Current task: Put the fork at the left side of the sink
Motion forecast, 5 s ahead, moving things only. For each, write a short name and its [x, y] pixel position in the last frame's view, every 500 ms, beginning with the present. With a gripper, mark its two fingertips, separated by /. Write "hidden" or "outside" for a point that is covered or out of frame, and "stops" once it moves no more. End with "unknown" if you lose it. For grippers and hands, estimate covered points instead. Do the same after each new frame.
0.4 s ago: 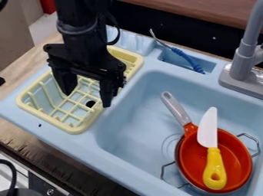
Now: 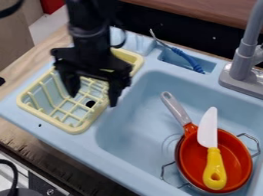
blue-handled metal utensil: [181, 54] [181, 54] [181, 54] [181, 54] [181, 54] [181, 54] [182, 54] [184, 51] [188, 46] [184, 41] [152, 36]
black robot gripper: [73, 97]/[113, 106] [101, 82]/[139, 84] [129, 66]/[166, 62] [153, 55]/[188, 45] [159, 58]/[192, 47] [165, 62]/[195, 49] [171, 62]/[194, 51] [177, 57]/[191, 48] [181, 50]/[192, 44] [178, 43]/[187, 39] [146, 34]/[156, 31]

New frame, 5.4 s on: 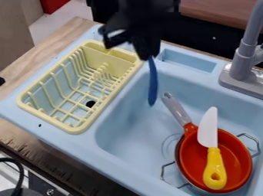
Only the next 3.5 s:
blue-handled metal utensil: [151, 66] [130, 108] [131, 127] [142, 137] [151, 140] stops
black robot gripper: [144, 60]/[155, 57] [125, 100]/[136, 100] [127, 122]/[138, 123] [128, 129]/[143, 130] [125, 132]/[153, 133] [122, 123]/[160, 125] [118, 105]/[158, 109] [115, 87]/[156, 92]

